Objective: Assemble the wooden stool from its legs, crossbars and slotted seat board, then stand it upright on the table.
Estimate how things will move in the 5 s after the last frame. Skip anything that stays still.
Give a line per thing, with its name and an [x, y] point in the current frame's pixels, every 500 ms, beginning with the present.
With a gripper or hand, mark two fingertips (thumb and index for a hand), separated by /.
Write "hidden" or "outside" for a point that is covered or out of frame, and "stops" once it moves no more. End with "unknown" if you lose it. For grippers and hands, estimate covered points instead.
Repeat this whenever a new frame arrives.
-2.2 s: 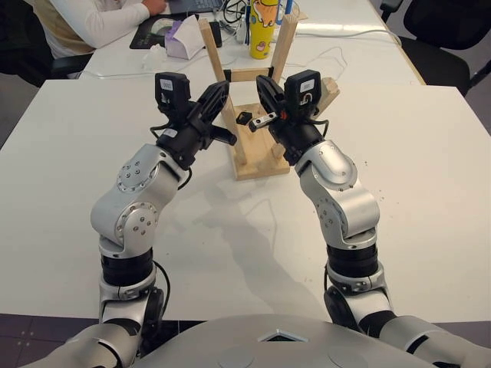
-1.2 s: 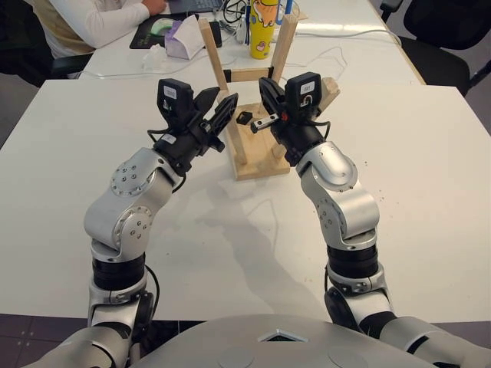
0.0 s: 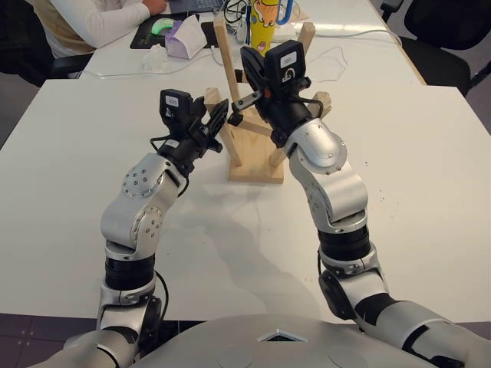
wooden stool: [262, 117] [268, 120] [269, 121] [274, 123] [278, 124] [279, 125] [279, 125] [279, 126] [278, 126] [277, 123] [279, 121]
wooden crossbar with black ends: [263, 128] [266, 130] [268, 132] [270, 135] [273, 137] [274, 138] stops
left gripper: [204, 97]/[228, 100] [206, 97]/[230, 100] [206, 97]/[229, 100] [211, 96]/[234, 98] [217, 93]/[238, 96] [221, 89]/[237, 92] [223, 86]/[239, 89] [222, 84]/[238, 87] [221, 80]/[237, 83] [220, 77]/[236, 79] [220, 73]/[236, 76]
right gripper: [241, 48]/[247, 47] [233, 108]/[238, 105] [233, 125]/[239, 119] [264, 63]/[272, 60] [282, 34]/[290, 32] [252, 117]/[258, 112] [271, 87]/[277, 85] [251, 125]/[256, 120] [241, 130]/[246, 125] [238, 114]/[243, 110] [241, 111]/[246, 108]

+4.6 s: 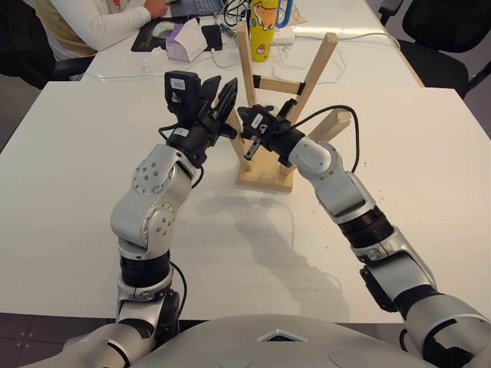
wooden stool: [277, 123] [279, 121] [282, 119] [284, 117] [290, 116] [289, 117] [290, 116] [287, 117] stops
wooden crossbar with black ends: [273, 141] [277, 141] [282, 140] [286, 140] [294, 139] [291, 140] [292, 139] [289, 140] stops
left gripper: [220, 76]/[236, 78] [220, 73]/[236, 75] [220, 69]/[236, 72] [219, 66]/[236, 68] [219, 66]/[236, 68] [219, 66]/[236, 68] [218, 65]/[235, 67] [219, 65]/[236, 67] [216, 67]/[233, 68] [172, 90]/[180, 88] [146, 117]/[150, 115]
right gripper: [238, 110]/[242, 107] [242, 111]/[247, 108] [247, 112]/[252, 109] [251, 113]/[257, 110] [277, 84]/[283, 83] [268, 100]/[274, 98] [288, 34]/[295, 32] [270, 80]/[276, 78] outside [463, 111]/[470, 110] [437, 125]/[443, 125]
person's hand: [166, 5]/[174, 1] [165, 4]/[174, 1] [165, 4]/[173, 1] [164, 4]/[173, 1] [162, 3]/[168, 2] [162, 3]/[169, 2] [162, 2]/[166, 4] [162, 3]/[169, 2] [162, 3]/[168, 3] stops

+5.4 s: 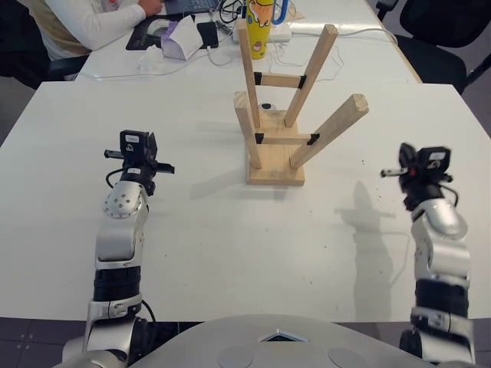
wooden stool: [285, 116] [287, 117] [282, 120] [278, 120] [271, 120] [256, 124] [247, 127] [246, 127] [238, 130] [227, 136] [226, 135]
wooden crossbar with black ends: [287, 139] [289, 139] [281, 142] [274, 142] [262, 142] [226, 131] [205, 125] [203, 125] [196, 127] [186, 128] [186, 128]
left gripper: [148, 134]/[153, 133] [104, 135]/[115, 135] [221, 138]/[233, 143] [198, 143]/[209, 148] [236, 156]/[245, 164] [207, 157]/[217, 164] [187, 163]/[196, 169] [186, 171]/[194, 176] [184, 174]/[191, 178] [174, 177]/[181, 181] [170, 173]/[177, 176]
right gripper: [401, 144]/[407, 143] [428, 130]/[434, 129] [325, 146]/[331, 143] [341, 153]/[347, 150] [301, 154]/[306, 150] [258, 159]/[261, 156] [259, 167]/[262, 163] [298, 170]/[302, 167] [290, 173]/[294, 169] [280, 186]/[283, 182] [281, 181]/[284, 177]

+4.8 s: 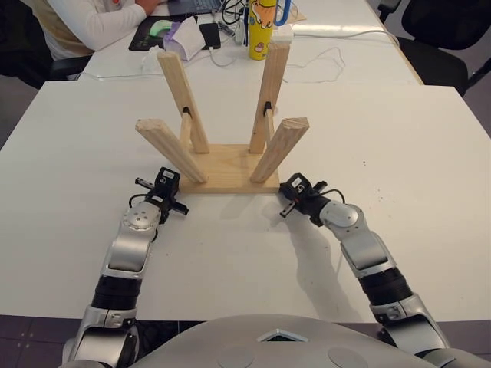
wooden stool: [226, 136] [227, 134] [229, 131] [230, 130] [233, 130] [232, 128] [235, 130] [237, 113] [241, 85] [250, 71] [269, 78]
wooden crossbar with black ends: [185, 128] [189, 127] [193, 126] [196, 125] [199, 126] [199, 125] [200, 126] [201, 115] [201, 96] [211, 91] [234, 107]
left gripper: [173, 178]/[180, 182] [167, 165]/[174, 167] [161, 152]/[168, 153] [151, 152]/[157, 152] [180, 176]/[186, 178] [180, 176]/[186, 178] [178, 172]/[185, 175] [174, 145]/[181, 147] [168, 103]/[175, 104] [165, 88]/[172, 88] [167, 115]/[173, 115]
right gripper: [278, 189]/[282, 184] [285, 170]/[289, 166] [291, 152]/[296, 149] [302, 143]/[308, 140] [285, 174]/[290, 170] [283, 173]/[288, 169] [286, 172]/[290, 167] [296, 145]/[301, 141] [311, 101]/[316, 98] [323, 87]/[328, 84] [330, 116]/[334, 114]

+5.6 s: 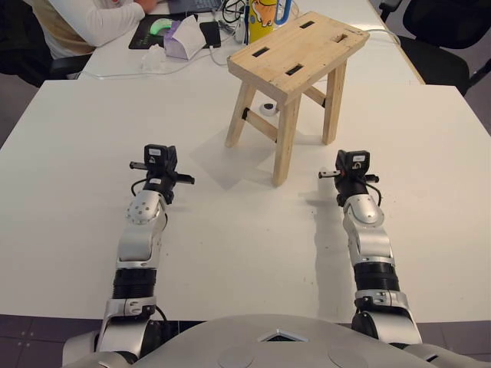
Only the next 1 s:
left gripper: [168, 147]/[174, 146] [174, 151]/[179, 150] [178, 147]/[183, 145]
right gripper: [338, 152]/[342, 150] [326, 151]/[331, 149] [323, 148]/[327, 146]
person's hand: [155, 2]/[160, 0] [165, 25]/[172, 16] [168, 31]/[177, 20]

